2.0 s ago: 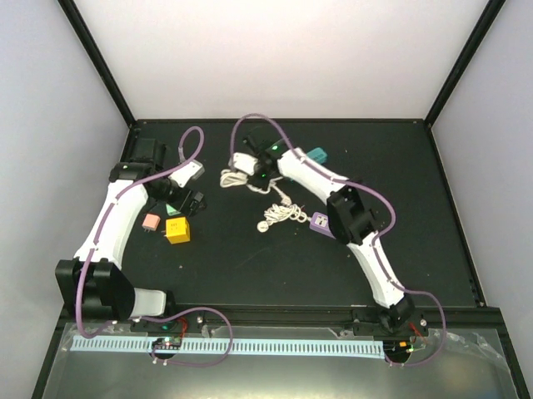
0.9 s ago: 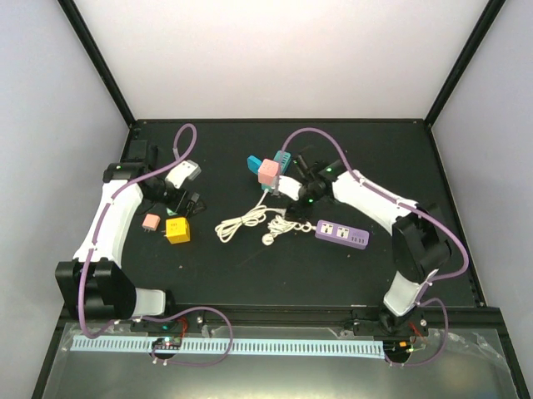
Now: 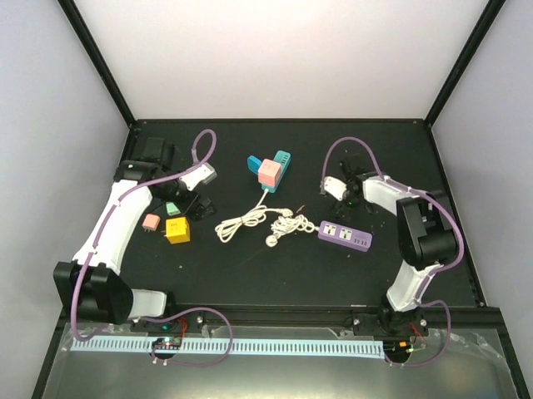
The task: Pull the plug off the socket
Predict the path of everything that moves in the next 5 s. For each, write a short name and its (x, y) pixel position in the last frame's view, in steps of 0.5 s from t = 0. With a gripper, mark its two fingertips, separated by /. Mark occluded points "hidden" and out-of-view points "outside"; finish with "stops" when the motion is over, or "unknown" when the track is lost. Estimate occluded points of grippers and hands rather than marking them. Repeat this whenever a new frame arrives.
teal power strip: (277, 171) (277, 171) (277, 171) (277, 171) (277, 171) (277, 171) (277, 178) (278, 210) (281, 218) (283, 223) (283, 223)
purple power strip: (345, 236) (345, 236) (345, 236) (356, 229) (397, 222) (405, 220) stops
blue plug adapter: (255, 165) (255, 165) (255, 165) (255, 165) (255, 165) (255, 165) (255, 172) (258, 213) (263, 225) (266, 231) (266, 231)
large pink cube adapter: (269, 172) (269, 172) (269, 172) (269, 172) (269, 172) (269, 172) (270, 179) (279, 214) (283, 224) (286, 229) (286, 229)
left gripper: (207, 218)/(215, 208) (220, 217)/(227, 207) (220, 216)/(228, 206) (225, 223)/(235, 216) (236, 229)/(248, 219) (246, 226)/(251, 217) (253, 236)/(256, 228) (268, 274)/(271, 267) (267, 261)/(269, 244) (252, 250)/(254, 225) (244, 253)/(248, 224)
right gripper: (337, 216)/(340, 208) (327, 211)/(329, 202) (307, 230)/(308, 220) (325, 221)/(327, 214) (369, 203)/(373, 197) (375, 200)/(378, 193) (373, 187)/(369, 177) (371, 188)/(367, 179) (354, 200)/(350, 189) (327, 216)/(322, 206) (300, 237)/(297, 215)

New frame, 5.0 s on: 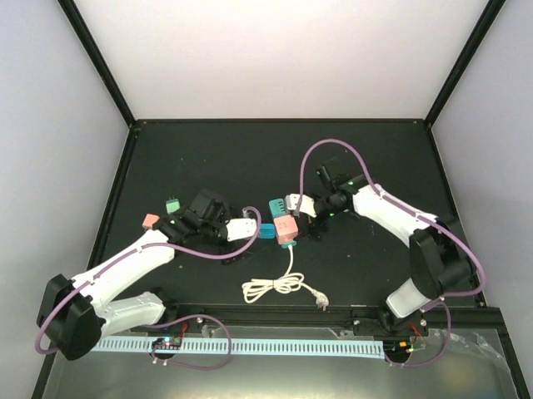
blue plug adapter: (266, 231) (266, 231) (266, 231) (266, 230) (266, 230) (266, 230) (263, 229) (246, 231) (243, 233) (245, 230) (250, 232)
left gripper: (244, 254)/(247, 224) (256, 249)/(260, 219) (262, 243)/(264, 220) (265, 239)/(266, 222) (265, 239)/(266, 223) (266, 238)/(266, 222) (263, 237)/(263, 221) (246, 239)/(246, 223) (242, 241)/(242, 226) (239, 236)/(239, 225) (245, 238)/(243, 226)
right gripper: (298, 239)/(296, 215) (288, 239)/(286, 215) (286, 237)/(284, 216) (286, 237)/(284, 217) (285, 236)/(283, 216) (285, 235)/(284, 215) (282, 235)/(281, 215) (282, 235)/(280, 215) (281, 229)/(280, 207) (276, 217)/(280, 191) (266, 228)/(267, 193)

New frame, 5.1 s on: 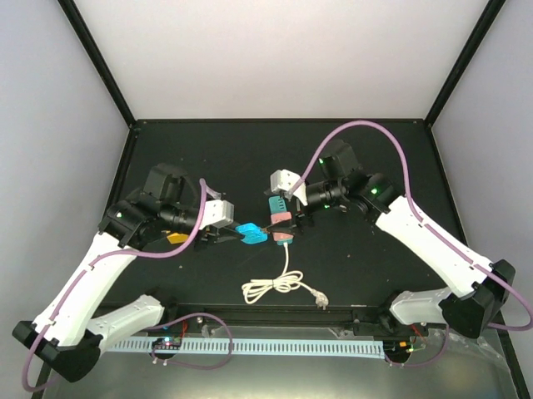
blue plug adapter: (251, 233) (252, 230) (252, 229) (251, 226) (249, 223) (240, 216) (210, 210) (197, 219) hidden hidden hidden
left gripper: (246, 238)/(243, 226) (247, 234)/(244, 223) (248, 233)/(245, 221) (247, 230)/(244, 219) (246, 227)/(243, 217) (235, 221)/(232, 211) (206, 216)/(205, 205) (195, 223)/(193, 211) (196, 210)/(190, 199) (197, 208)/(190, 198) (206, 214)/(199, 196)
right gripper: (265, 229)/(266, 194) (264, 234)/(263, 200) (258, 234)/(257, 203) (253, 231)/(254, 204) (251, 231)/(252, 204) (260, 234)/(262, 201) (270, 242)/(272, 209) (271, 234)/(275, 206) (278, 215)/(286, 207) (280, 210)/(288, 206) (284, 207)/(287, 202)

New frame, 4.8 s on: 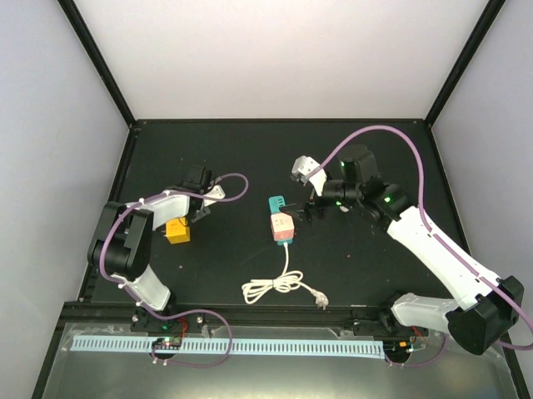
teal power strip: (281, 220) (281, 220) (281, 220) (281, 220) (281, 220) (276, 221) (269, 223) stops
large pink cube adapter: (282, 227) (282, 227) (282, 227) (282, 227) (282, 227) (275, 228) (264, 230) stops
left gripper: (198, 213)/(189, 196) (216, 215)/(213, 195) (264, 228)/(264, 205) (279, 235)/(280, 211) (282, 236)/(284, 214) (273, 237)/(277, 217) (260, 238)/(268, 219) (258, 238)/(267, 219) stops
right gripper: (280, 209)/(288, 205) (291, 203)/(286, 197) (303, 176)/(322, 156) (309, 169)/(328, 152) (316, 163)/(335, 149) (315, 166)/(328, 158) (291, 188)/(295, 182) (280, 204)/(277, 198) (282, 210)/(273, 204) stops

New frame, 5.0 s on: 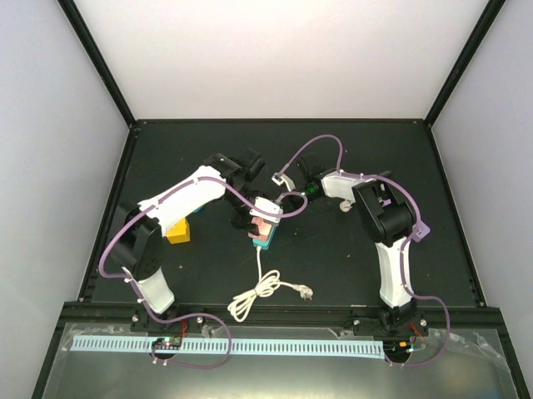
teal power strip: (269, 224) (268, 224) (269, 224) (269, 224) (269, 224) (269, 224) (269, 224) (269, 224) (269, 224) (269, 222) (273, 212)
large pink cube adapter: (261, 227) (252, 215) (228, 210) (197, 231) (172, 248) (178, 250) (185, 252) stops
left gripper: (257, 234)/(266, 215) (250, 222)/(253, 202) (229, 217)/(224, 198) (203, 236)/(194, 218) (182, 253)/(170, 236) (188, 256)/(178, 238) (197, 257)/(186, 236) (217, 243)/(207, 223) (207, 217)/(212, 204) (206, 212)/(213, 200) (206, 209)/(214, 199)
right gripper: (281, 211)/(272, 205) (280, 212)/(270, 207) (278, 200)/(276, 196) (284, 199)/(283, 196) (292, 198)/(291, 194) (296, 196)/(295, 192) (297, 195)/(296, 191) (298, 192)/(297, 189) (303, 260)/(285, 256) (283, 278)/(272, 272) (278, 276)/(273, 269)

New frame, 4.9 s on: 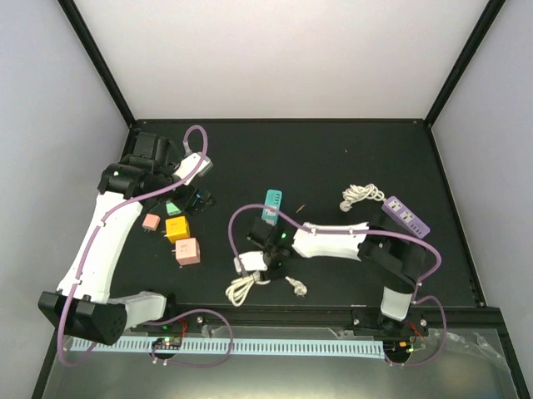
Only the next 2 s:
teal power strip: (271, 214) (288, 198) (309, 193) (318, 195) (318, 195)
left gripper: (206, 209)/(214, 199) (207, 209)/(216, 199) (209, 207)/(218, 197) (205, 181)/(212, 169) (184, 167)/(188, 152)
right gripper: (272, 279)/(267, 273) (314, 255)/(310, 248) (346, 247)/(342, 239) (347, 208)/(339, 201) (356, 169)/(346, 156)

